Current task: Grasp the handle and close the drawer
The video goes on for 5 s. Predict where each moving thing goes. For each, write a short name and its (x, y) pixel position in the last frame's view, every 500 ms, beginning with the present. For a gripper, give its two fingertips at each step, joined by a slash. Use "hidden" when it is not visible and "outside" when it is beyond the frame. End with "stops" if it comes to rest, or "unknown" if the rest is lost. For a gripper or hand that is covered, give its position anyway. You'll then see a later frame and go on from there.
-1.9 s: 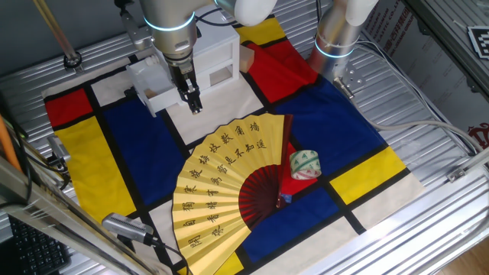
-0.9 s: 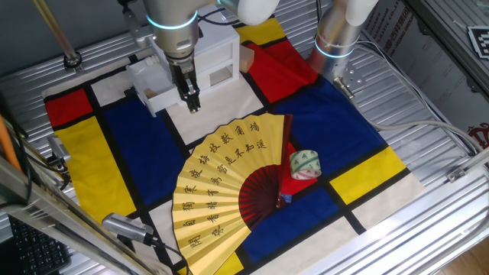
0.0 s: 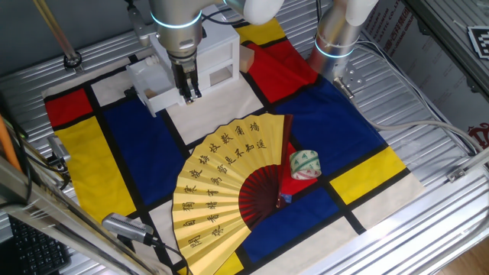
robot gripper: (188, 103)/(198, 99) (188, 103)/(198, 99) (188, 103)/(198, 98) (189, 102)/(199, 98) (174, 107)/(184, 103) (155, 113)/(164, 110) (140, 116)/(148, 113) (130, 115)/(136, 112) (126, 110)/(132, 108) (122, 105)/(127, 103) (121, 102)/(125, 100)

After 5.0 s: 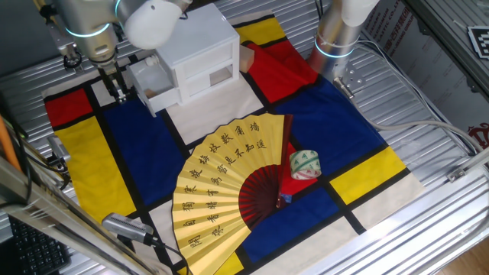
robot gripper: (121, 102)/(125, 100) (120, 92)/(125, 90) stops

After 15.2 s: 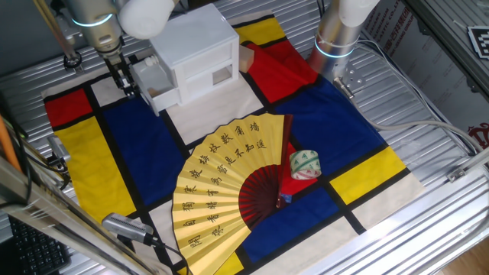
white plastic drawer: (172, 77) (173, 76) (175, 76) (176, 76) (177, 75) (179, 74) (181, 73) (184, 72) stops
robot gripper: (131, 98)/(137, 95) (132, 97)/(138, 95) (133, 96)/(140, 94) (135, 96)/(141, 93) (137, 95)/(143, 92) (139, 93)/(145, 91) (141, 93)/(147, 90) (144, 91)/(150, 89) stops

